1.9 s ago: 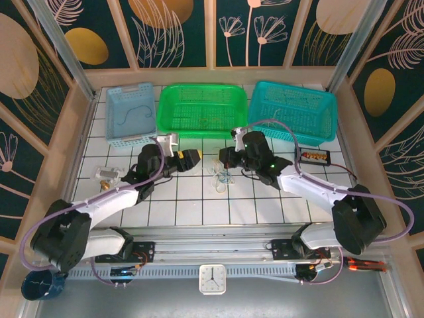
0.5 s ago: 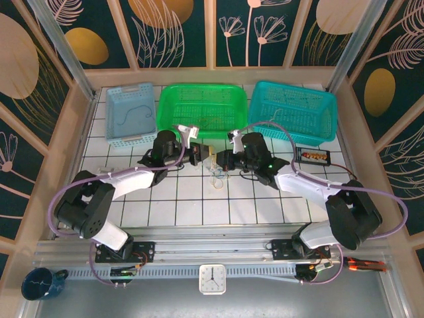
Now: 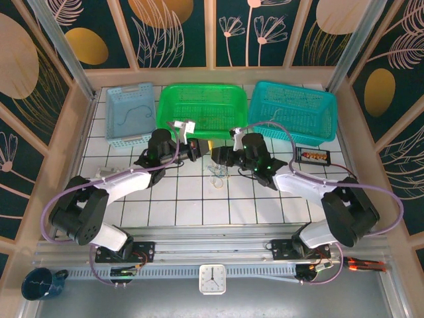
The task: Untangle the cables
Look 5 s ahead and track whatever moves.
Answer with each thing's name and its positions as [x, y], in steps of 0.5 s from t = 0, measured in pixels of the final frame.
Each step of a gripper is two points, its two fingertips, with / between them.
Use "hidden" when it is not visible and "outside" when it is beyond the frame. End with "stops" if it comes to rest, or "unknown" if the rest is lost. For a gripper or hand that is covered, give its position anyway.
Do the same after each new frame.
yellow cable: [212, 153] [213, 144] [213, 143] [213, 142] [213, 140] [213, 130] [214, 120] [214, 112] [212, 115] [210, 117] [209, 119]
robot's left gripper: [212, 143]/[212, 143] [212, 137]/[212, 137] [208, 135]/[208, 135] [208, 137]/[208, 137] [208, 138]/[208, 138] [203, 140]/[204, 139] [184, 134]/[186, 132] [178, 141]/[185, 136] [176, 146]/[186, 140] [175, 149]/[186, 142] [169, 154]/[181, 145]
robot's right gripper: [212, 152]/[220, 151] [218, 165]/[226, 165] [224, 157]/[233, 157] [221, 141]/[230, 141] [218, 141]/[221, 141] [216, 141]/[216, 141] [221, 141]/[221, 141] [220, 108]/[220, 108] [213, 108]/[221, 109] [214, 127]/[223, 126] [204, 170]/[212, 167]

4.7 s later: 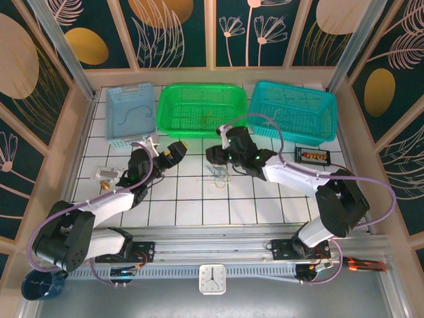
yellow cable: [222, 181] hidden hidden hidden hidden hidden hidden hidden hidden [214, 175] [214, 175]
robot's right gripper: [208, 152]/[217, 149] [207, 179]/[214, 174] [206, 179]/[214, 174] [204, 181]/[212, 176] [205, 181]/[212, 175] [207, 183]/[214, 177] [208, 183]/[212, 179] [206, 175]/[206, 175] [207, 156]/[207, 156] [208, 159]/[214, 158] [207, 157]/[214, 155]

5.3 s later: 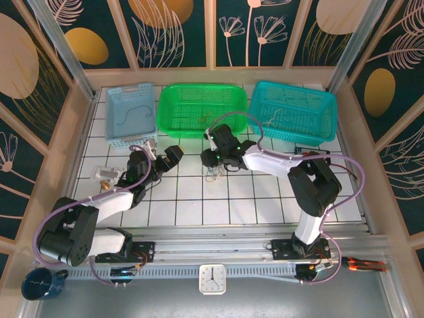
robot's left gripper: [169, 158]/[181, 149] [169, 159]/[181, 150] [169, 160]/[180, 150] [169, 160]/[180, 151] [171, 155]/[184, 146] [179, 153]/[194, 146] [190, 159]/[202, 155] [196, 160]/[205, 159] [200, 159]/[206, 158] [206, 157]/[207, 157] [204, 162]/[204, 162]
robot's right gripper: [205, 158]/[211, 156] [202, 155]/[208, 152] [205, 159]/[210, 156] [207, 157]/[207, 157] [206, 148]/[206, 148] [209, 151]/[209, 151] [213, 146]/[214, 146] [208, 147]/[208, 147] [206, 150]/[206, 150] [205, 150]/[206, 150] [208, 154]/[213, 155]

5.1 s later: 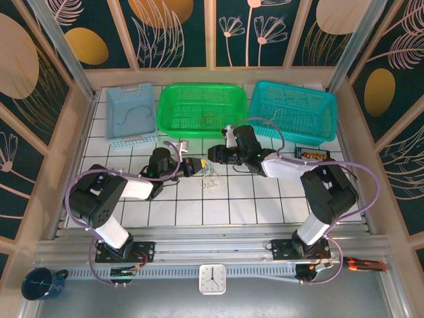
white cable: [210, 171] [210, 171] [210, 171] [210, 171] [209, 168] [207, 163] [205, 157] [203, 150] [201, 144] [210, 129] [239, 110]
blue cable: [207, 170] [207, 170] [207, 170] [207, 170] [207, 171] [206, 173] [205, 175] [202, 177] [199, 179] stops
yellow cable: [211, 182] [211, 182] [211, 182] [211, 182] [210, 182] [209, 182] [207, 182] [205, 182] stops
robot's left gripper: [204, 162]/[204, 162] [204, 162]/[204, 162] [204, 162]/[204, 162] [204, 162]/[204, 162] [204, 162]/[204, 162] [202, 162]/[202, 162] [196, 165]/[201, 164] [186, 159]/[197, 161] [199, 150]/[209, 155] [207, 155]/[212, 157] [207, 159]/[209, 160]
robot's right gripper: [208, 154]/[213, 155] [211, 157]/[215, 157] [210, 164]/[214, 164] [207, 169]/[212, 169] [209, 169]/[209, 169] [211, 162]/[211, 162] [210, 145]/[210, 145] [211, 144]/[211, 144] [208, 137]/[208, 137] [205, 116]/[205, 116] [240, 94]/[240, 94]

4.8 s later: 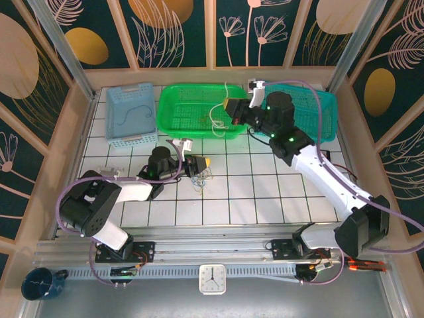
white cable: [219, 117] [280, 94] [282, 121] hidden [284, 121] stops
blue cable: [198, 180] [198, 180] [198, 180] [198, 179] [197, 179] [197, 179] [197, 180] [205, 172] [211, 165] stops
yellow cable: [202, 182] [202, 182] [202, 182] [202, 182] [202, 182] [202, 182] [202, 182] [208, 178] stops
white cable: [203, 175] [203, 175] [203, 175] [203, 175] [203, 175] [203, 175] [203, 176] [208, 171] [212, 168] stops
robot's left gripper: [207, 159]/[209, 160] [203, 154]/[208, 155] [195, 152]/[208, 154] [183, 152]/[198, 151] [166, 145]/[181, 137] [167, 129]/[183, 120] [163, 140]/[178, 130] [163, 147]/[177, 136] [175, 153]/[187, 144] [189, 157]/[202, 153] [189, 155]/[203, 152]
robot's right gripper: [226, 101]/[226, 101] [286, 82]/[286, 82] [294, 93]/[300, 98] [267, 97]/[274, 101] [219, 142]/[227, 142] [196, 161]/[204, 159] [190, 168]/[198, 165] [196, 166]/[196, 166] [210, 150]/[210, 150] stops

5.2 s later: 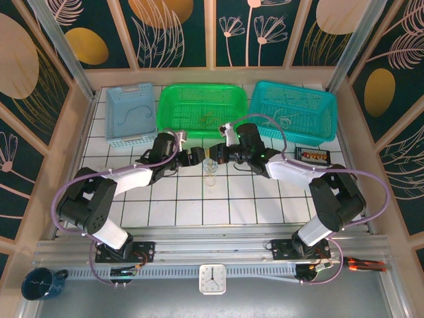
blue cable: [210, 166] [210, 166] [212, 164] [211, 165] [209, 166] [207, 165] [206, 160] [205, 159] [204, 156] [203, 150] [202, 140]
yellow cable: [210, 178] [210, 178] [212, 176] [211, 176] [209, 177] [208, 176] [208, 172] [208, 170] [209, 169] [212, 170] [206, 168]
white cable: [210, 168] [210, 169] [212, 167] [211, 168] [209, 169] [208, 167] [209, 165] [208, 163] [208, 162] [208, 163] [205, 162]
robot's left gripper: [190, 155]/[204, 153] [191, 154]/[205, 154] [189, 156]/[205, 158] [190, 155]/[204, 157] [194, 153]/[204, 155] [200, 152]/[203, 153] [202, 152]/[202, 152] [202, 149]/[202, 149] [202, 148]/[202, 148] [200, 138]/[200, 138] [199, 132]/[199, 132]
robot's right gripper: [207, 152]/[207, 152] [207, 153]/[207, 153] [210, 151]/[210, 151] [207, 153]/[207, 153] [206, 155]/[206, 155] [206, 156]/[206, 156] [208, 158]/[213, 157] [211, 158]/[218, 157] [205, 162]/[210, 162] [212, 159]/[214, 160] [213, 162]/[220, 163]

